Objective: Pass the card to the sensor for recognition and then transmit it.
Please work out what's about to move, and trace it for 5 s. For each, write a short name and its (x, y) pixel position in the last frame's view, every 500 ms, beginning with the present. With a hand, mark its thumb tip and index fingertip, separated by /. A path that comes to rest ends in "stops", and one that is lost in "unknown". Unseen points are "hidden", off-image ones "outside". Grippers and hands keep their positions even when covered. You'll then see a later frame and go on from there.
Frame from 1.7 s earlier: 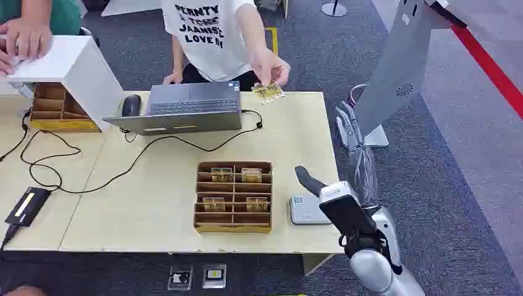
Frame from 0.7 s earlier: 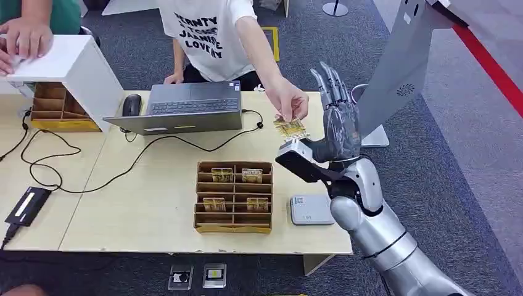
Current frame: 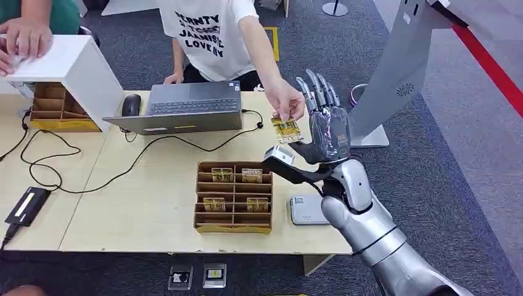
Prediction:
yellow printed card: (286, 129) (292, 117) (297, 110) (300, 109) (301, 108) (308, 114) (317, 121) (338, 130) (354, 142) (344, 155) (323, 165)
robot hand: (288, 142)/(297, 78) (294, 129)/(295, 93) (300, 116)/(296, 103) (304, 112)/(299, 105) (305, 113)/(304, 105) (313, 120)/(314, 110) (322, 128)/(324, 117) (342, 137)/(345, 125) (356, 149)/(360, 137) (348, 160)/(352, 149) (328, 169)/(333, 158)
right hand of person in white: (284, 119)/(293, 117) (289, 111)/(299, 108) (291, 110)/(300, 106) (263, 92)/(268, 99) (237, 78)/(240, 85) (186, 63)/(189, 72) (129, 47)/(132, 58) outside outside outside outside
left hand of person in white: (181, 82)/(172, 85) (181, 82)/(172, 85) (181, 82)/(172, 85) (179, 81)/(170, 85) (133, 63)/(127, 67) (99, 50)/(92, 54) (71, 40)/(61, 43) outside outside (60, 37)/(47, 37) (57, 30)/(48, 35)

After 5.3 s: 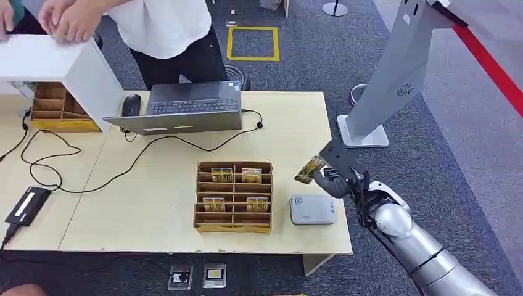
yellow printed card: (311, 169) (320, 176) (325, 184) (320, 196) (314, 202) (306, 205) (303, 206) (302, 209) (304, 197) (306, 184) (304, 168)
robot hand: (316, 173)/(321, 163) (324, 181)/(328, 170) (329, 189)/(333, 178) (325, 199)/(328, 189) (319, 204)/(321, 194) (312, 207)/(313, 197) (308, 207)/(310, 198) (307, 210)/(308, 200) (309, 199)/(311, 188) (312, 186)/(314, 175) (309, 172)/(312, 159)
right hand of person in white: (59, 26)/(59, 38) (82, 33)/(83, 45) (201, 46)/(204, 56) (226, 58)/(227, 68) (222, 72)/(223, 80) (220, 79)/(220, 86) (230, 81)/(230, 87) (230, 81)/(230, 87) (235, 83)/(236, 89) (241, 85)/(243, 91) (245, 86)/(248, 92)
left hand of person in white: (56, 24)/(48, 33) (58, 35)/(45, 39) (72, 39)/(56, 43) (165, 54)/(158, 57) (185, 72)/(178, 76) (196, 79)/(190, 84) (188, 82)/(182, 86) stops
right hand of person in green: (0, 20)/(2, 38) (0, 31)/(1, 51) (0, 39)/(3, 61) stops

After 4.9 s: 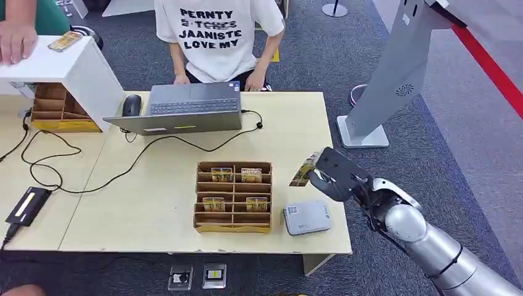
yellow printed card: (305, 170) (296, 157) (276, 131) (262, 101) (261, 91) (263, 87) hidden hidden (266, 82) (276, 116) (279, 123)
robot hand: (311, 173)/(314, 161) (302, 160)/(302, 146) (285, 132)/(284, 119) (273, 105)/(272, 88) (270, 94)/(268, 81) (270, 93)/(271, 74) (267, 100)/(277, 60) (263, 105)/(278, 52) (255, 96)/(274, 53) (257, 96)/(282, 52) (278, 116)/(303, 61)
right hand of person in white: (246, 87)/(248, 92) (242, 79)/(244, 88) (235, 67)/(240, 78) (242, 76)/(250, 93) (253, 87)/(257, 98) (259, 86)/(264, 99) (262, 79)/(270, 89) (262, 68)/(270, 73) (266, 76)/(272, 80) (278, 102)/(283, 107) (280, 111)/(286, 114)

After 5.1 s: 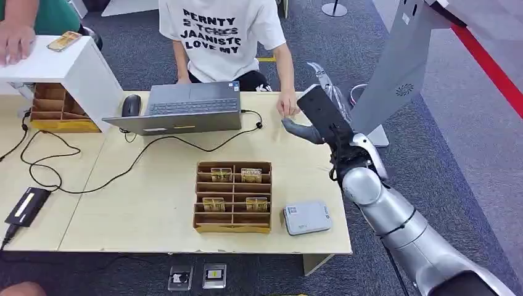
robot hand: (284, 121)/(308, 64) (306, 149)/(328, 87) (314, 177)/(331, 115) (309, 187)/(319, 127) (303, 198)/(306, 138) (297, 207)/(295, 150) (289, 208)/(284, 164) (281, 209)/(274, 177) (273, 211)/(265, 188) (265, 212)/(259, 191) (261, 204)/(256, 185)

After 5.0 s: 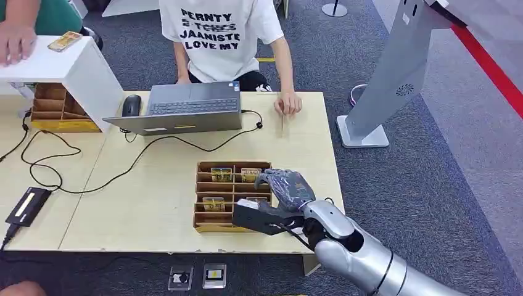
robot hand: (261, 204)/(256, 185) (266, 200)/(259, 182) (271, 206)/(266, 192) (271, 207)/(265, 191) (270, 207)/(261, 189) (268, 208)/(259, 189) (268, 207)/(260, 189) (268, 207)/(260, 189) (268, 207)/(261, 190) stops
right hand of person in white: (277, 109)/(285, 114) (279, 110)/(288, 114) (284, 114)/(291, 115) (286, 118)/(293, 118) (287, 118)/(295, 118) (286, 117)/(294, 117) (286, 116)/(293, 116) stops
left hand of person in white: (190, 83)/(184, 86) (190, 83)/(184, 86) (190, 83)/(184, 86) (190, 83)/(184, 86) (190, 83)/(184, 86) (191, 82)/(185, 86) (193, 82)/(187, 85) (194, 82)/(188, 85) (198, 81)/(192, 84) (203, 77)/(198, 82) (209, 74)/(204, 79)

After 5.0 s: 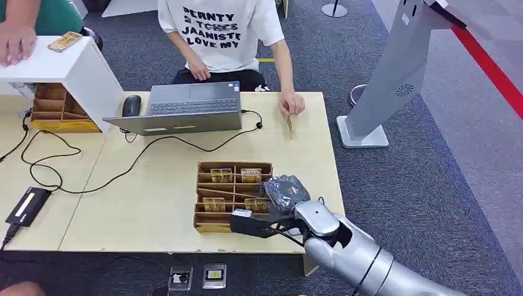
robot hand: (269, 206)/(262, 193) (269, 207)/(264, 196) (268, 204)/(261, 187) (268, 206)/(257, 166) (271, 202)/(260, 162) (274, 196)/(264, 162) (274, 194)/(265, 167) (271, 197)/(263, 178) (269, 200)/(263, 185) (270, 200)/(264, 184) (272, 197)/(266, 180)
left hand of person in white: (209, 74)/(204, 79) (206, 60)/(204, 70) (206, 57)/(205, 67) (205, 56)/(203, 63) (201, 62)/(198, 68) (197, 70)/(193, 76) (194, 75)/(190, 81) stops

